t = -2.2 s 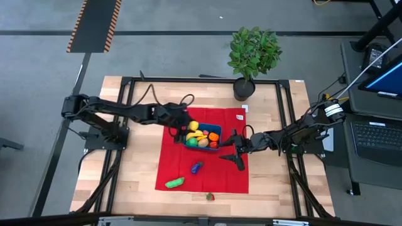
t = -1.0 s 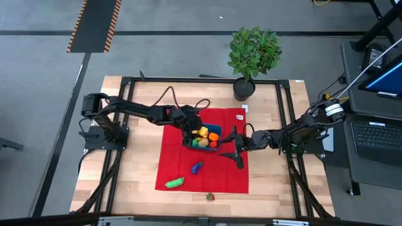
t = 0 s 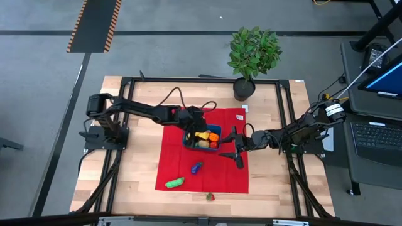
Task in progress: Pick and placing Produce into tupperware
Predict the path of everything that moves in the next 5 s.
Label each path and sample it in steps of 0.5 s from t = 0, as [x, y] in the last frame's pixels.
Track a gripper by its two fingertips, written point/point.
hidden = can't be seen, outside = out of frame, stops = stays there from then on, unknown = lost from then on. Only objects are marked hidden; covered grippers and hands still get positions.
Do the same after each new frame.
robot's left gripper: [208, 130]/[205, 140] [197, 134]/[194, 144] [181, 136]/[179, 147] [173, 144]/[169, 154] [171, 147]/[167, 158] [169, 152]/[164, 162] stops
robot's right gripper: [219, 155]/[217, 144] [218, 154]/[216, 143] [211, 162]/[211, 151] [213, 169]/[213, 158] [211, 187]/[211, 176] [207, 199]/[211, 187] [209, 202]/[215, 192] [210, 202]/[215, 192] [209, 203]/[215, 193] [208, 203]/[213, 193] [208, 200]/[211, 195]

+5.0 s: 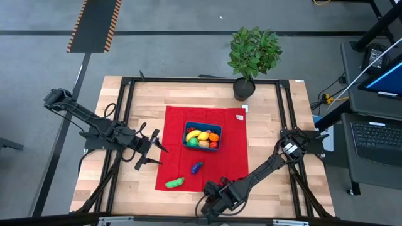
red strawberry: hidden hidden hidden hidden [195, 180] [207, 166] [215, 154] [219, 146] [222, 138] [217, 138] [210, 139]
robot's left gripper: [168, 153]/[163, 164] [168, 153]/[163, 164] [168, 153]/[163, 164] [168, 153]/[163, 164] [168, 154]/[163, 164] [169, 152]/[164, 163] [170, 147]/[167, 158] [172, 143]/[169, 154] stops
robot's right gripper: [208, 200]/[211, 195] [208, 200]/[211, 195] [206, 196]/[209, 191] [197, 187]/[200, 182] [192, 183]/[195, 179] [202, 171]/[204, 167] [215, 155]/[217, 151] [222, 149]/[223, 144] [222, 142]/[223, 137] [215, 136]/[216, 132] [208, 141]/[208, 136]

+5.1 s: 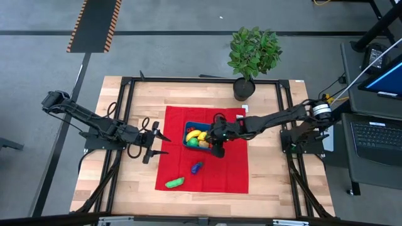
robot's left gripper: [172, 142]/[169, 152] [172, 142]/[169, 152] [172, 142]/[169, 153] [172, 142]/[169, 152] [172, 142]/[169, 152] [172, 142]/[169, 152] [172, 142]/[169, 152] [172, 140]/[170, 150] [169, 144]/[167, 155] [169, 158]/[168, 169] [176, 174]/[176, 185]
robot's right gripper: [207, 141]/[208, 137] [207, 143]/[208, 138] [207, 145]/[208, 140] [206, 146]/[207, 140] [205, 147]/[207, 139] [205, 144]/[207, 136] [207, 150]/[208, 141] [208, 150]/[209, 142] stops

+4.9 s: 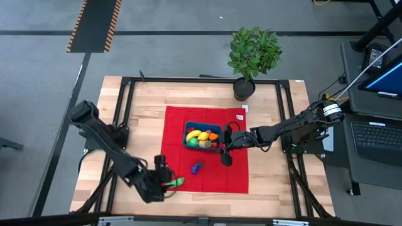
green pea pod: [175, 183] [175, 183] [175, 183] [175, 183] [175, 183] [175, 183] [175, 183] [176, 182] [177, 172] [173, 158] [173, 150]
robot's left gripper: [174, 171]/[173, 183] [172, 179]/[173, 190] [173, 176]/[175, 187] [173, 176]/[175, 186] [172, 179]/[173, 187] [171, 182]/[172, 187] [170, 183]/[170, 188] [173, 180]/[173, 185] [174, 168]/[174, 174] [171, 156]/[171, 161] [173, 152]/[172, 157]
robot's right gripper: [211, 151]/[211, 143] [212, 155]/[212, 147] [212, 155]/[212, 147] [212, 155]/[212, 147] [212, 155]/[212, 147] [212, 155]/[212, 147] [212, 155]/[212, 147] [212, 155]/[212, 147] [212, 156]/[212, 148] [226, 154]/[224, 147] [231, 154]/[230, 147]

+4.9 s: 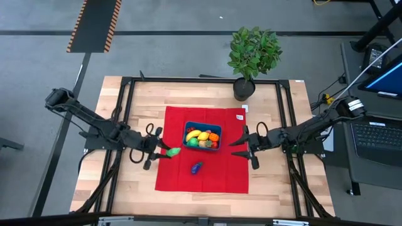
green pea pod: [173, 152] [176, 143] [181, 131] [186, 125] [192, 127] [197, 130] stops
robot's left gripper: [173, 152]/[172, 157] [176, 144]/[175, 149] [178, 128]/[178, 133] [186, 125]/[186, 130] [189, 126]/[189, 131] [192, 128]/[191, 132] [193, 128]/[192, 133] [193, 127]/[192, 133] [195, 126]/[193, 133] [186, 125]/[185, 133] [174, 136]/[174, 143]
robot's right gripper: [231, 154]/[230, 147] [231, 154]/[229, 146] [230, 152]/[229, 144] [229, 148]/[228, 140] [229, 148]/[228, 140] [229, 148]/[228, 141] [229, 149]/[228, 141] [229, 149]/[228, 141] [229, 149]/[228, 141] [229, 147]/[228, 140] [219, 149]/[219, 142]

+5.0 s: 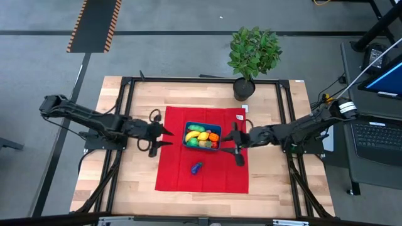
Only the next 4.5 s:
robot's left gripper: [174, 136]/[174, 143] [164, 140]/[164, 148] [161, 144]/[160, 151] stops
robot's right gripper: [219, 149]/[219, 142] [201, 158]/[200, 150] [196, 170]/[194, 160] [196, 173]/[193, 164] [198, 175]/[195, 166] [198, 175]/[195, 165] [197, 173]/[195, 164] [196, 169]/[195, 164] [190, 168]/[189, 162] [196, 159]/[195, 153]

